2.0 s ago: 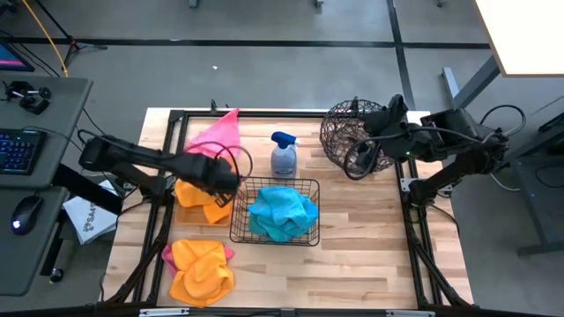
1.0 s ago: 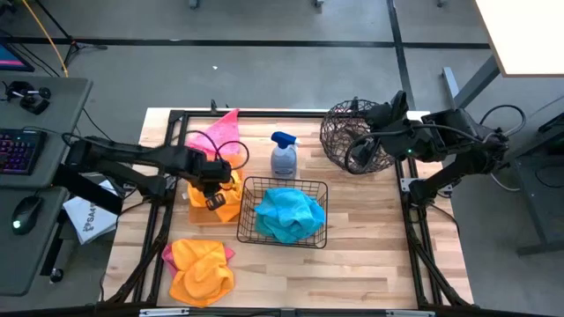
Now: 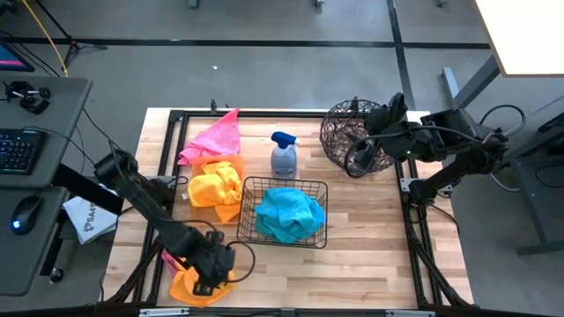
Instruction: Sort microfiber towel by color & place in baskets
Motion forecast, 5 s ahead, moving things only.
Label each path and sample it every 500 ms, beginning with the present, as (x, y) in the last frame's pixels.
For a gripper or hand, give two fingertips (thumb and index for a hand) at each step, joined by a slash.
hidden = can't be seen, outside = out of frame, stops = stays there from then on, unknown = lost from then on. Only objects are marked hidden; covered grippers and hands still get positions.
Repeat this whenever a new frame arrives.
orange towel: (201, 272) (201, 273) (199, 256) (195, 210) (195, 171) (213, 159) (216, 170) (216, 176) stops
robot's left gripper: (220, 262)/(217, 278) (224, 260)/(221, 275) (220, 271)/(220, 271) (200, 146)/(200, 146) (213, 157)/(213, 157) (211, 135)/(211, 135) (212, 179)/(212, 179) (210, 198)/(210, 198) (210, 193)/(212, 196) (201, 177)/(205, 188) (207, 200)/(210, 211)

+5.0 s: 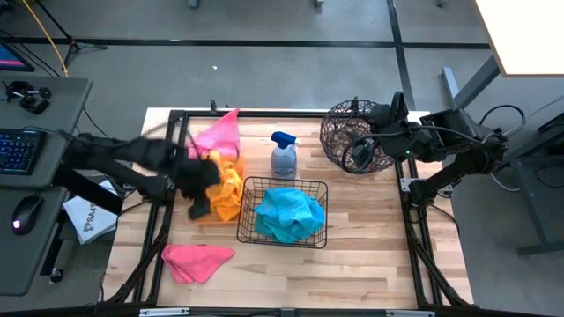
dark pink towel: (195, 262) (195, 262) (194, 260) (207, 238) (240, 187) (264, 133) (268, 112) (273, 114) (294, 115) (323, 117) (351, 119)
robot's left gripper: (207, 200)/(210, 211) (203, 247)/(200, 262) (202, 247)/(202, 261) (203, 251)/(203, 253) (231, 202)/(231, 202) (262, 129)/(262, 129) (263, 110)/(263, 110) (271, 115)/(271, 115) (263, 112)/(264, 122) (239, 126)/(245, 138) (236, 142)/(240, 152)
robot's right gripper: (345, 134)/(358, 119) (346, 135)/(358, 119) (346, 134)/(358, 119) (345, 135)/(358, 120) (323, 158)/(330, 140) (277, 165)/(284, 144) (267, 141)/(277, 120) (261, 140)/(269, 118) (284, 126)/(285, 125) (340, 121)/(340, 121) (365, 138)/(365, 138)

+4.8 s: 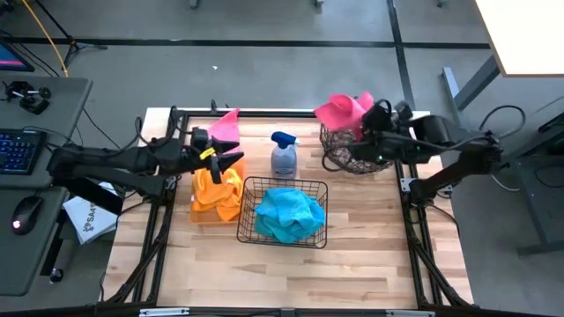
dark pink towel: (345, 114) (360, 127) (355, 136) (352, 142) stops
light pink towel: (215, 141) (215, 141) (215, 141) (215, 141) (215, 141) (216, 139) (225, 116) (251, 87) (302, 80) (330, 91) (350, 106)
robot's left gripper: (240, 144)/(244, 153) (234, 127)/(239, 136) (242, 115)/(250, 120) (220, 118)/(228, 125) (209, 126)/(218, 132) (212, 134)/(217, 138) (223, 117)/(223, 117) (240, 66)/(240, 66) (295, 56)/(295, 56) (316, 71)/(316, 71) (295, 59)/(300, 68)
robot's right gripper: (360, 120)/(360, 120) (365, 134)/(365, 134) (352, 134)/(363, 133) (345, 127)/(359, 126) (336, 122)/(350, 124) (334, 125)/(347, 126) (327, 125)/(337, 122) (329, 91)/(329, 83) (323, 95)/(326, 80) (300, 89)/(312, 75) (331, 83)/(331, 82)

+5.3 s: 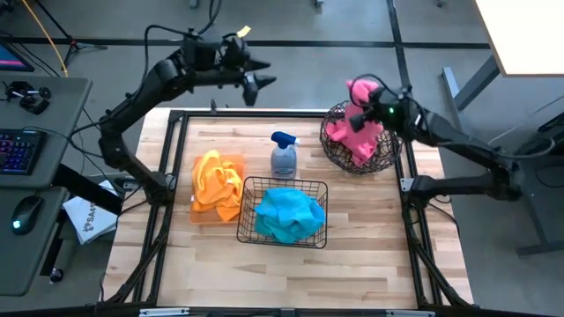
light pink towel: (362, 114) (359, 144) stops
robot's left gripper: (270, 65)/(276, 77) (256, 102)/(260, 111) (227, 114)/(228, 121) (222, 159)/(222, 159) (221, 170)/(221, 170) (221, 170)/(221, 170) (221, 170)/(221, 170) (221, 170)/(221, 170) (221, 170)/(221, 170) (218, 171)/(218, 171) (222, 177)/(222, 177)
robot's right gripper: (357, 98)/(357, 98) (358, 129)/(360, 129) (365, 140)/(378, 135) (351, 142)/(359, 139) (363, 170)/(363, 169) (368, 187)/(368, 187) (352, 184)/(352, 184) (355, 184)/(355, 184) stops

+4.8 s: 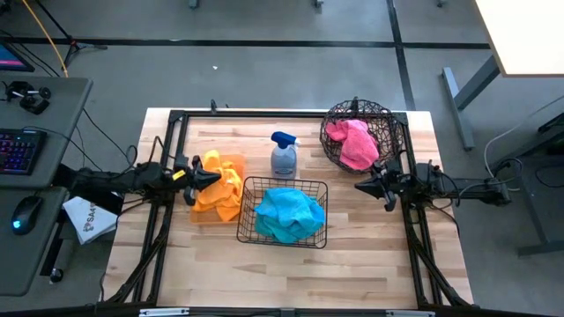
human hand: outside outside outside outside (2, 224)/(17, 217) (4, 218)/(19, 206) (5, 214)/(22, 199) stops

